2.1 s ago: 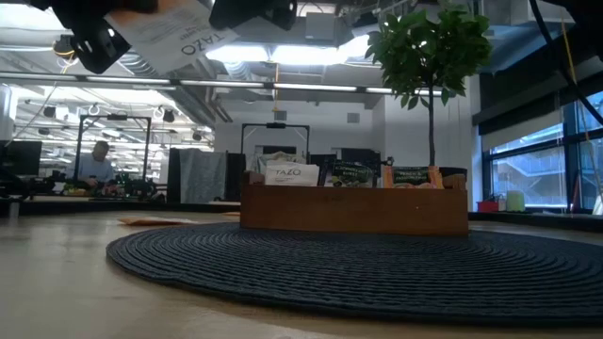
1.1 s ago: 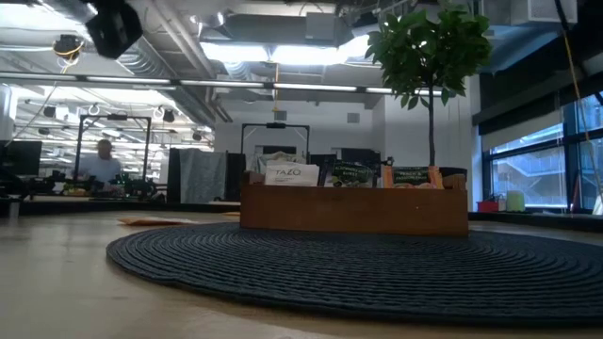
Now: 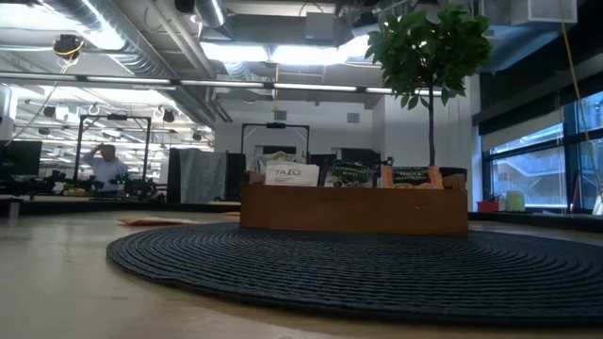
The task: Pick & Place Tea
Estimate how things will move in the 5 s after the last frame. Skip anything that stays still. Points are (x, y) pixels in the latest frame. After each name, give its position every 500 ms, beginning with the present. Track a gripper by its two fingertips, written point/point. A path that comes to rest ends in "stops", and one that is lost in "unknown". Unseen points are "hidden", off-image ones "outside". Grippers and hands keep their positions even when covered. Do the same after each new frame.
white and orange Tazo tea packet: hidden hidden hidden hidden hidden (293, 109) (296, 133) (297, 160) (288, 193) stops
robot's left gripper: outside outside outside outside outside (193, 76)/(193, 56) (189, 89)/(190, 73) (189, 93)/(190, 78) (179, 109)/(181, 97) (142, 193)/(152, 188) (137, 210)/(144, 207)
robot's right gripper: outside outside outside outside outside (306, 100)/(306, 100) (311, 143)/(311, 143) (311, 143)/(311, 144) (304, 138)/(306, 142) (279, 114)/(281, 120) (271, 110)/(274, 115)

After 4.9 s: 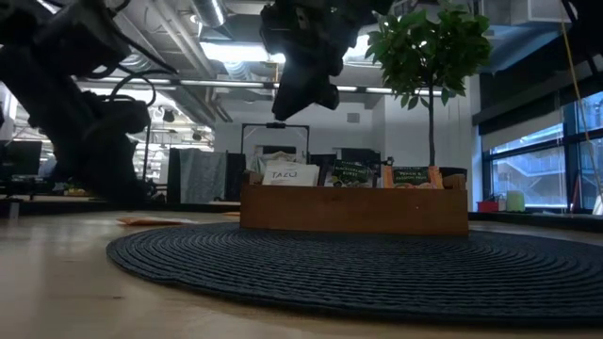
white and orange Tazo tea packet: (157, 221) (160, 222) (93, 233) (18, 249) (10, 263) (22, 267) (26, 267) (26, 265) (26, 265) (23, 263) (18, 260)
round dark woven placemat: (377, 266) (377, 266) (396, 277) (399, 280) stops
robot's left gripper: (134, 210)/(142, 207) (142, 231)/(148, 230) (59, 249)/(51, 241) outside outside outside outside outside outside stops
robot's right gripper: (276, 113)/(279, 118) (267, 107)/(269, 113) (244, 83)/(248, 90) (115, 39)/(129, 65) (10, 80)/(63, 147) (29, 146)/(102, 212) (41, 186)/(110, 243) (40, 229)/(110, 280) (32, 226)/(102, 280) (57, 249)/(107, 286) (87, 273)/(89, 275)

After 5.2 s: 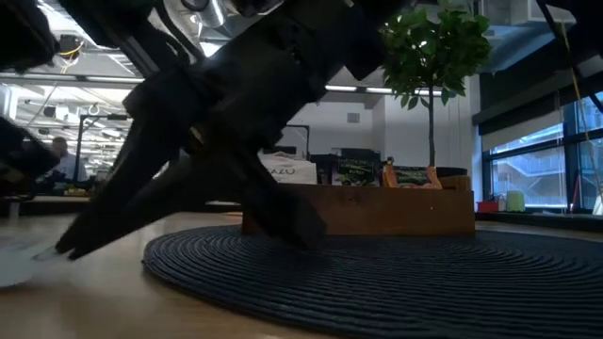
white and orange Tazo tea packet: (16, 259) (167, 158) (290, 121) (307, 153) (298, 172) (290, 184) (284, 192) stops
robot's left gripper: outside (72, 71)/(38, 41) (153, 75)/(145, 58) (194, 97)/(195, 86) (198, 100)/(201, 88) (198, 100)/(201, 88) (197, 100)/(200, 88) (206, 105)/(211, 95) (229, 153)/(237, 147) (227, 154)/(234, 152) (230, 203)/(237, 203)
robot's right gripper: (71, 247)/(72, 248) (198, 112)/(198, 112) (310, 81)/(310, 81) (323, 127)/(323, 127) (319, 158)/(319, 158) (304, 137)/(303, 137) (282, 132)/(281, 132) (286, 84)/(285, 85) (292, 65)/(292, 67) (283, 68)/(284, 70) (284, 79)/(284, 80)

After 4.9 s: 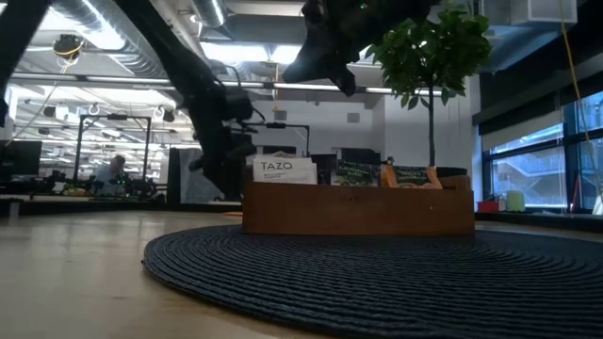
orange tea packet: (241, 214) (241, 214) (239, 215) (229, 215) (186, 219) (127, 223) (113, 222) (113, 222) (113, 222) (113, 222) (98, 227)
robot's left gripper: (230, 197)/(237, 196) (230, 207)/(236, 207) (224, 224)/(231, 224) (203, 227)/(208, 230) (167, 220)/(171, 224) (95, 226)/(98, 233) (89, 192)/(95, 194) (191, 41)/(194, 31) (166, 77)/(167, 62) (150, 155)/(151, 147) (119, 208)/(119, 203)
robot's right gripper: (284, 79)/(285, 81) (280, 74)/(281, 76) (278, 71)/(279, 73) (280, 66)/(280, 68) (279, 46)/(279, 48) (278, 37)/(278, 40) (272, 28)/(272, 31) (272, 29)/(272, 32) (271, 44)/(272, 47) (271, 51)/(272, 53) (273, 55)/(273, 57)

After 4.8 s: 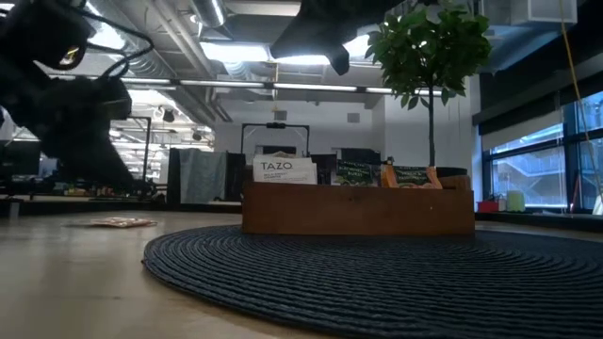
orange tea packet: (113, 222) (75, 234) (36, 246) hidden hidden hidden hidden (1, 264) (5, 250) (9, 210) hidden
round dark woven placemat: (402, 279) (402, 279) (402, 279) (402, 279) (402, 279) (402, 279) (402, 279) (402, 279) (399, 279) (390, 282) (387, 282)
robot's left gripper: (131, 191)/(132, 184) (110, 226)/(110, 220) (31, 244)/(11, 231) outside outside outside outside outside outside outside outside
robot's right gripper: (272, 54)/(273, 56) (273, 55)/(273, 57) (239, 72)/(240, 75) (173, 44)/(175, 49) (99, 3)/(112, 38) outside outside/(89, 119) outside/(46, 275) outside/(33, 316) outside outside

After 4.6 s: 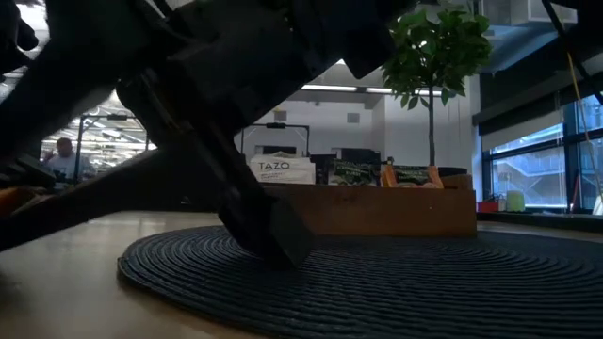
orange tea packet: (9, 201) hidden hidden hidden hidden (222, 4) (215, 3) (213, 7) (215, 13) (222, 11) (230, 2)
robot's left gripper: outside outside outside outside outside (144, 12)/outside (184, 20)/outside (189, 16)/outside (186, 4)/(186, 3) (185, 1)/(185, 0) outside
robot's right gripper: outside outside outside outside outside outside/(243, 1) outside outside/(224, 2) outside/(225, 3) outside/(265, 27) outside

